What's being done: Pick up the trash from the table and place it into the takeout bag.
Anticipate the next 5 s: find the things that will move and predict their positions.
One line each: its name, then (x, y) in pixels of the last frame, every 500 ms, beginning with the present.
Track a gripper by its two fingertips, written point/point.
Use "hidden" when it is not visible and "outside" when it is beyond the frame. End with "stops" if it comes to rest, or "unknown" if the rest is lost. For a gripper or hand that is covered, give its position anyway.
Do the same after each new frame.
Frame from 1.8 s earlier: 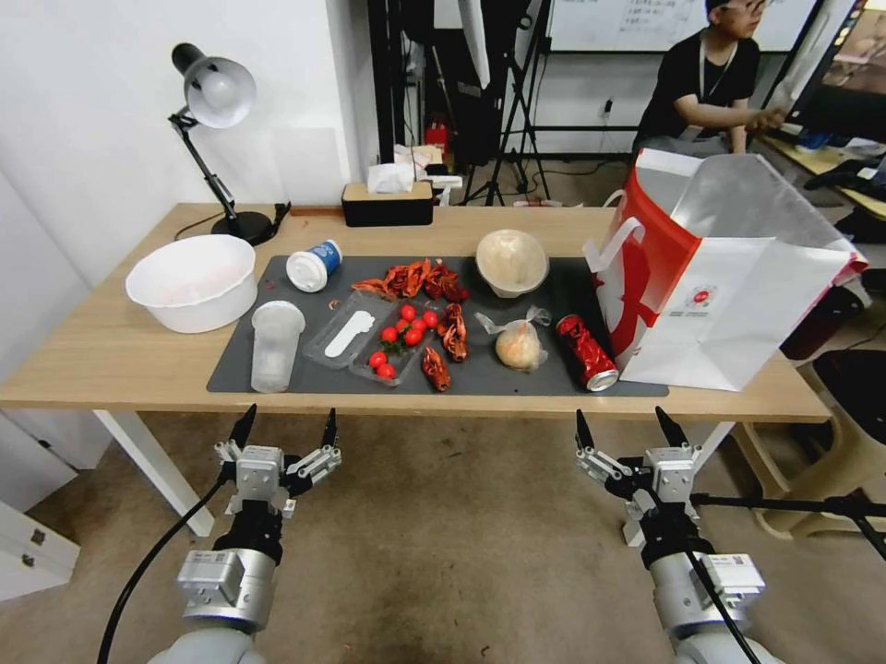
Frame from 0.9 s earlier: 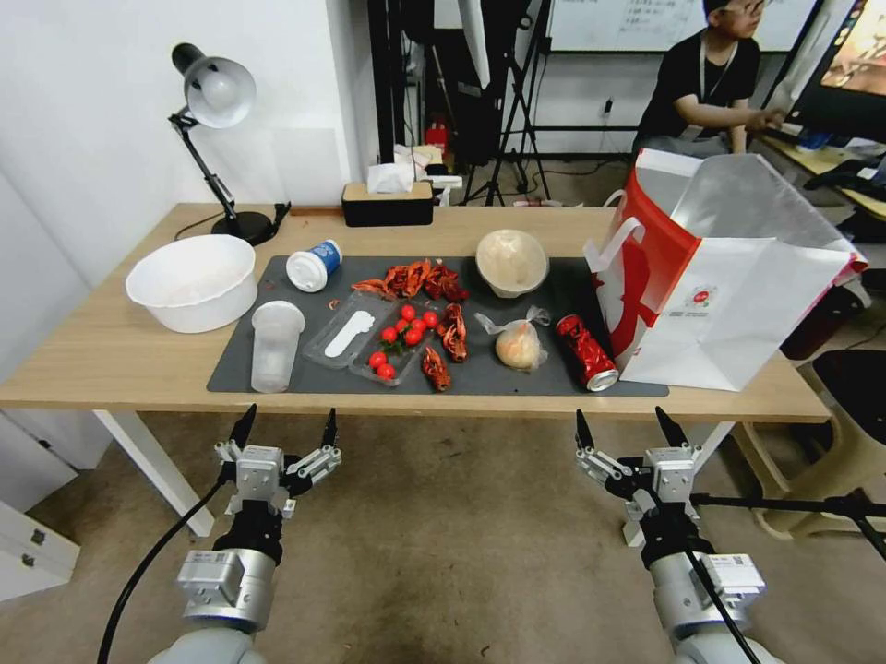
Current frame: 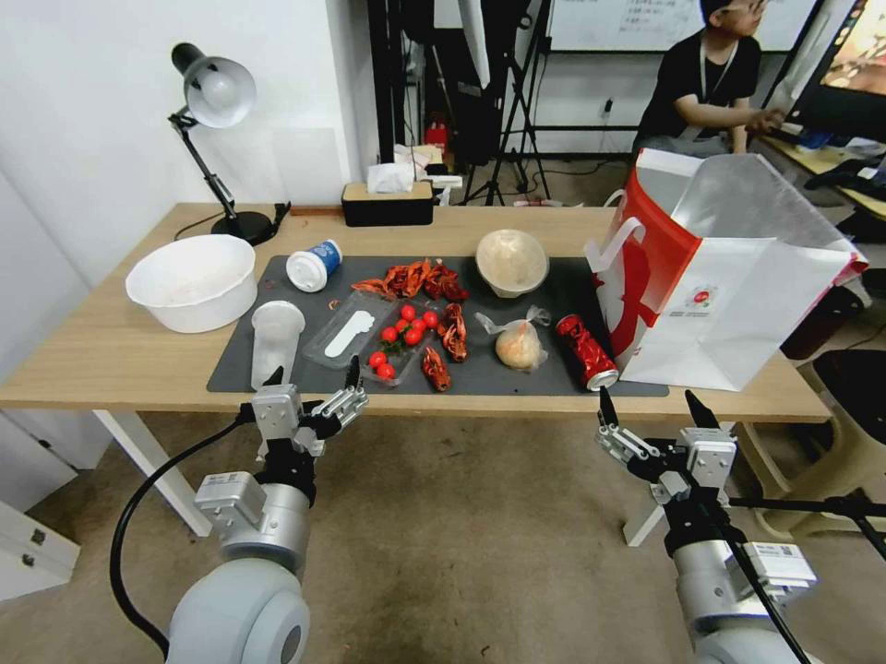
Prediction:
crushed red soda can: (587, 351) (587, 351) (587, 351) (587, 351) (587, 351) (587, 351) (586, 351) (583, 351) (583, 318) (656, 176) (749, 113)
robot's left gripper: (284, 368)/(355, 357) (290, 376)/(361, 366) (293, 387)/(363, 379) (286, 396)/(355, 387) (295, 403)/(362, 394) (297, 406)/(364, 397) (300, 411)/(367, 403) (299, 411)/(366, 403) (298, 411)/(365, 403) (289, 415)/(356, 405) (285, 420)/(352, 408)
robot's right gripper: (688, 391)/(605, 387) (683, 390)/(601, 387) (651, 355)/(577, 362) (600, 330)/(541, 339) (610, 333)/(550, 344) (611, 344)/(552, 351) (613, 351)/(555, 355) (592, 358)/(559, 359) (589, 341)/(563, 343) (634, 191)/(602, 194) (750, 128)/(714, 124)

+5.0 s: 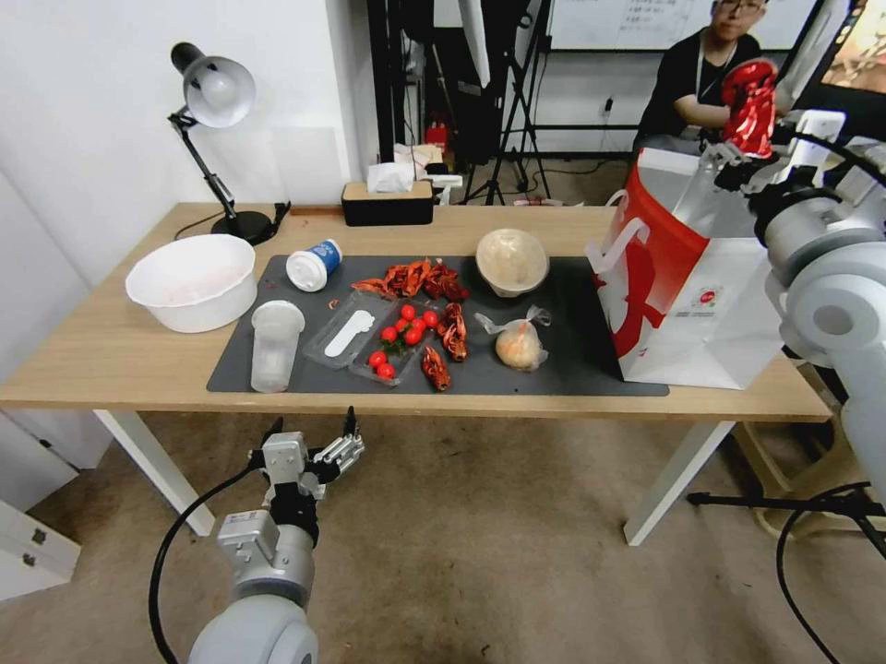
bun in clear plastic bag: (518, 342) (518, 342) (518, 342) (518, 342) (518, 342) (518, 342) (518, 342) (518, 342) (518, 342) (519, 340) (555, 287)
robot's right gripper: (750, 128)/(714, 124) (777, 154)/(701, 145) (696, 159)/(623, 158) (645, 295)/(571, 307) (637, 408)/(569, 410) (630, 403)/(563, 405) (610, 367)/(546, 372) (566, 326)/(509, 333) (546, 330)/(493, 338) (538, 336)/(497, 341) (525, 341)/(514, 342)

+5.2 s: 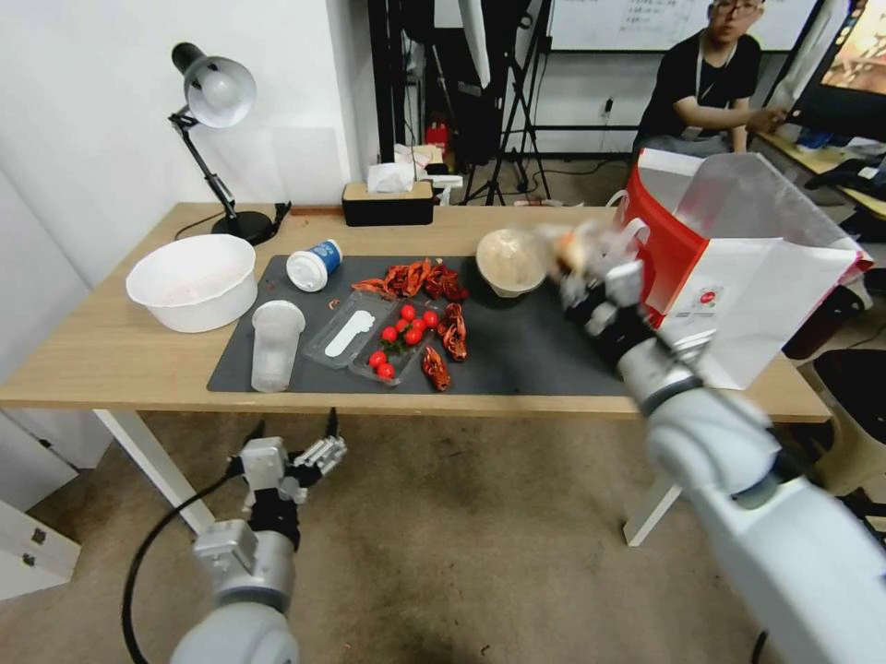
bun in clear plastic bag: (577, 252) (692, 174) hidden hidden hidden hidden hidden hidden hidden hidden hidden
robot's left gripper: (272, 424)/(339, 412) (246, 414)/(315, 399) (246, 418)/(316, 403) (248, 416)/(318, 402) (250, 416)/(320, 402) (250, 416)/(320, 402) (252, 418)/(321, 404) (256, 421)/(324, 407) (253, 423)/(322, 409) stops
robot's right gripper: (533, 313)/(527, 314) (693, 153)/(685, 153) (743, 186)/(715, 186) (759, 199)/(688, 198) (763, 203)/(682, 202) (760, 143)/(676, 141) (669, 302)/(594, 308) (660, 390)/(589, 389) (653, 386)/(583, 387) (627, 351)/(560, 354) (603, 325)/(542, 325)

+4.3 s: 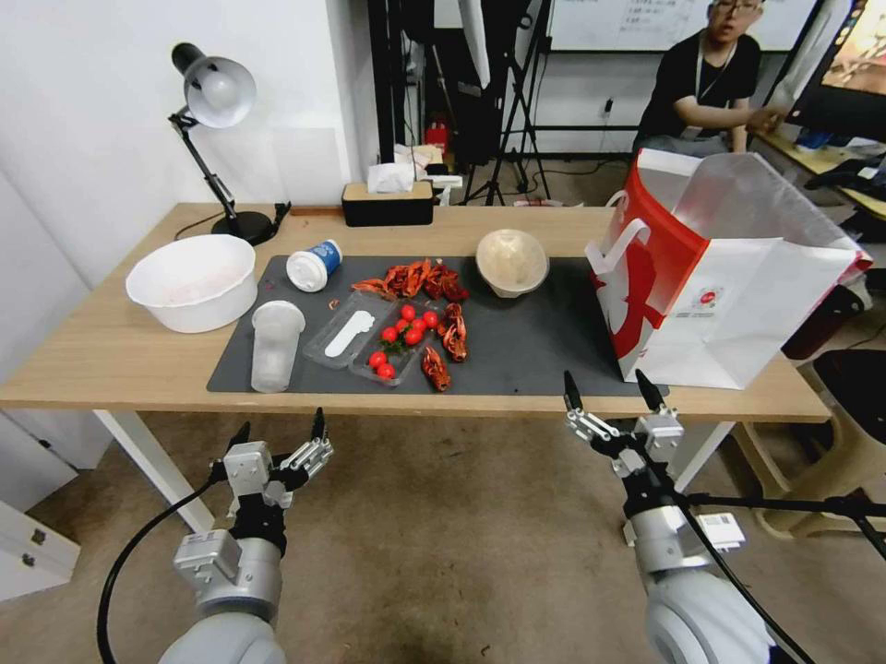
robot's right gripper: (636, 367)/(568, 369) (606, 327)/(543, 328) (598, 320)/(538, 316) (573, 291)/(528, 267) (573, 283)/(535, 248) (564, 289)/(525, 257) (559, 291)/(521, 258) (556, 298)/(518, 265) (544, 302)/(506, 271) (529, 296)/(497, 267) (528, 289)/(514, 277)

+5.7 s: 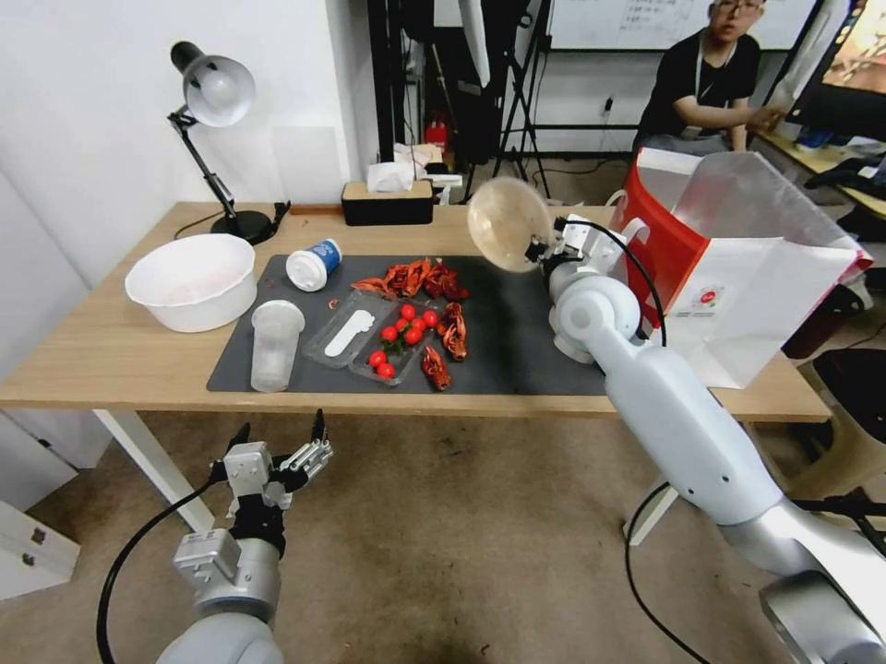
beige paper bowl: (511, 224) (523, 172) (624, 149) (724, 127) hidden hidden hidden hidden hidden hidden hidden
robot's left gripper: (251, 425)/(321, 411) (246, 425)/(316, 411) (248, 426)/(318, 411) (249, 427)/(319, 413) (248, 428)/(319, 413) (247, 427)/(318, 413) (246, 426)/(317, 411) (245, 419)/(315, 405) (240, 407)/(309, 393) (224, 356)/(290, 348) (233, 330)/(293, 323)
robot's right gripper: (539, 241)/(538, 240) (565, 176)/(563, 176) (753, 108)/(750, 108) (795, 135)/(771, 133) (816, 144)/(741, 139) (751, 151)/(669, 140) (667, 245)/(597, 247) (663, 372)/(597, 375) (647, 413)/(583, 414) (642, 422)/(577, 424) (639, 424)/(575, 426)

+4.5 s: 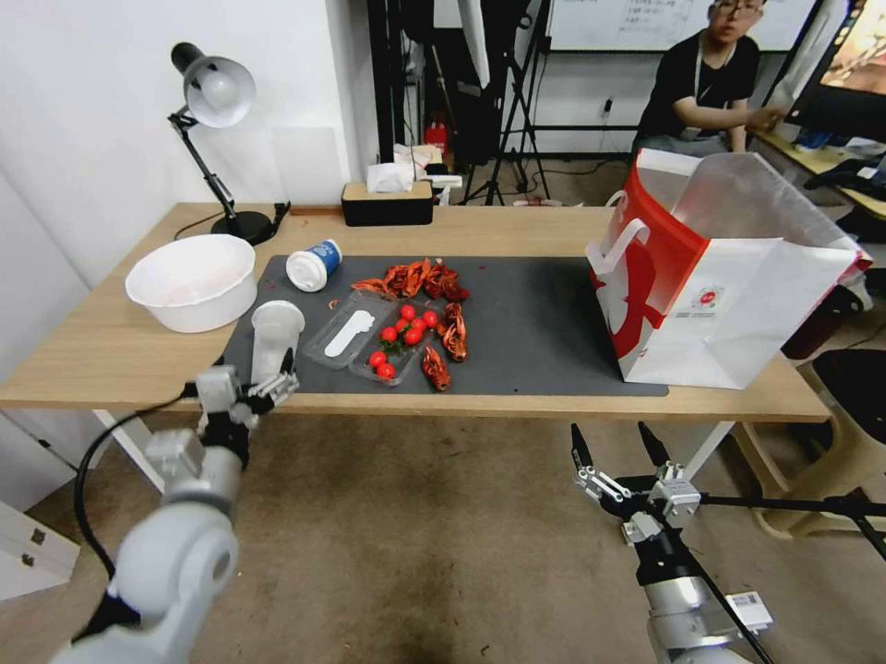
translucent plastic cup: (275, 344) (275, 344) (275, 344) (275, 343) (291, 273) (375, 198) (510, 147) (605, 144) hidden hidden hidden
robot's left gripper: (224, 356)/(290, 348) (233, 330)/(293, 323) (254, 352)/(309, 343) (264, 356)/(296, 349) (286, 296)/(298, 293) (379, 217)/(381, 216) (514, 166)/(516, 166) (619, 164)/(620, 164) (704, 143)/(706, 143) (728, 175)/(731, 176) (703, 175)/(753, 192)
robot's right gripper: (642, 422)/(577, 424) (639, 424)/(575, 426) (640, 427)/(576, 429) (640, 427)/(576, 429) (638, 426)/(574, 429) (628, 425)/(564, 429) (629, 433)/(561, 436) (635, 439)/(565, 441) (632, 447)/(562, 449) stops

